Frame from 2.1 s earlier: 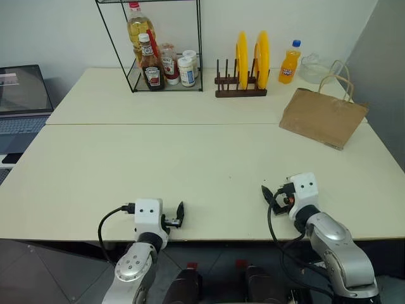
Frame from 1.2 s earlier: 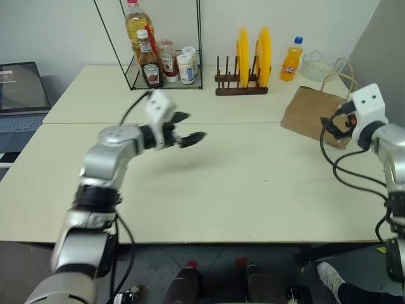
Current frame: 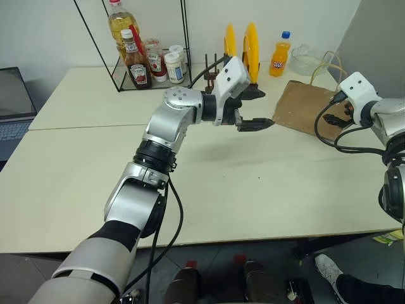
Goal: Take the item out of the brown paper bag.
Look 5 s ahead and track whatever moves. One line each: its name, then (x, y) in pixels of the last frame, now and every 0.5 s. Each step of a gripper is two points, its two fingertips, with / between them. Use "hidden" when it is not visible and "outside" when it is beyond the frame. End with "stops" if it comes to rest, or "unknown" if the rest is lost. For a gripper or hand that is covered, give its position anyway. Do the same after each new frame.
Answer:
brown paper bag: (314, 110) (314, 110) (314, 111) (314, 112) (313, 115) (313, 115) (312, 116) (295, 107) (251, 98) (202, 103) (192, 117)
left gripper: (275, 122)/(266, 94) (267, 121)/(256, 95) (261, 121)/(248, 96) (256, 120)/(242, 96) (254, 118)/(240, 94) (256, 118)/(242, 93) (257, 118)/(243, 93) (236, 119)/(219, 96) (198, 127)/(176, 108) (167, 141)/(138, 127) (159, 145)/(127, 133)
right gripper: (323, 117)/(339, 97) (325, 107)/(339, 91) (328, 97)/(338, 85) (330, 88)/(336, 78) (329, 84)/(332, 76) (325, 80)/(329, 73) (321, 82)/(325, 76) (296, 63)/(300, 58) (245, 37)/(249, 34) (190, 35)/(194, 32) (177, 57)/(182, 53)

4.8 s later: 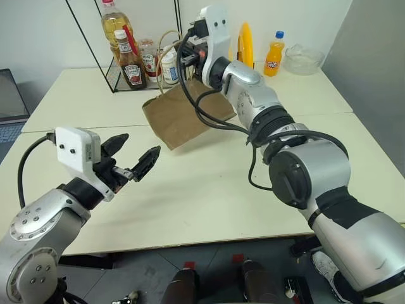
brown paper bag: (189, 111) (197, 126) (203, 129) (206, 129) (212, 129) (211, 132) (209, 151) (212, 163) (212, 165) (212, 160) (211, 157)
left gripper: (160, 146)/(128, 134) (157, 143)/(125, 131) (164, 139)/(135, 126) (168, 139)/(144, 127) (182, 94)/(157, 84) (197, 109)/(180, 92) (195, 151)/(190, 129) (169, 195)/(179, 167) (201, 206)/(210, 179) (216, 162)/(218, 154) (218, 145)/(218, 142)
right gripper: (173, 44)/(178, 41) (184, 75)/(187, 72) (197, 95)/(210, 83) (217, 116)/(230, 95) (246, 139)/(271, 124) (253, 156)/(283, 137) (249, 171)/(273, 145) (249, 193)/(263, 166) (243, 206)/(251, 174) (239, 219)/(235, 189) (218, 211)/(211, 187)

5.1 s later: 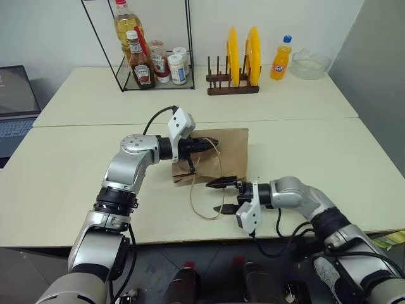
brown paper bag: (211, 156) (211, 153) (220, 145) (221, 144) (221, 143) (220, 143) (215, 145) (216, 143) (215, 142) (217, 149) (219, 149)
cola bottle with red cap: hidden hidden hidden (221, 151) (221, 149) (220, 148) (217, 148) (216, 147) (216, 145) (215, 151) (218, 150)
left gripper: (218, 143)/(218, 141) (217, 133)/(217, 130) (219, 109)/(218, 106) (220, 103)/(219, 100) (219, 97)/(218, 94) (222, 87)/(220, 84) (224, 91)/(222, 87) (224, 89)/(222, 86) (227, 88)/(226, 85) stops
right gripper: (213, 208)/(206, 185) (206, 205)/(206, 203) (215, 203)/(216, 200) (217, 201)/(217, 198) (218, 198)/(219, 195) (225, 203)/(221, 194) (217, 185)/(221, 165) (186, 163)/(198, 142) (196, 156)/(213, 139) (209, 162)/(221, 140) (210, 160)/(220, 138)

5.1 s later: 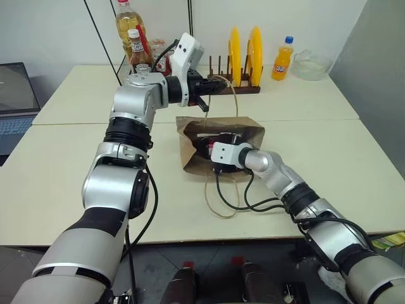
brown paper bag: (219, 148) (218, 145) (218, 140) (218, 139) (216, 139) (214, 139) (217, 137) (216, 134) (216, 129) (216, 124) (214, 122)
cola bottle with red cap: (218, 149) (244, 125) (275, 94) (306, 102) (308, 131) (310, 160) (313, 160) (312, 159) stops
left gripper: (227, 85)/(225, 82) (225, 85)/(223, 82) (223, 85)/(221, 82) (220, 85)/(218, 82) (220, 86)/(218, 83) (220, 87)/(218, 84) (205, 83)/(202, 80) (203, 80)/(200, 77) (201, 76)/(198, 73) (200, 72)/(197, 69) (189, 75)/(177, 70)
right gripper: (210, 160)/(219, 137) (232, 136)/(247, 114) (260, 108)/(283, 84) (289, 109)/(312, 87) (285, 122)/(307, 102) (280, 135)/(301, 116) (276, 142)/(299, 126) (274, 140)/(297, 124) (270, 138)/(294, 123) (267, 137)/(291, 122) (263, 139)/(287, 125)

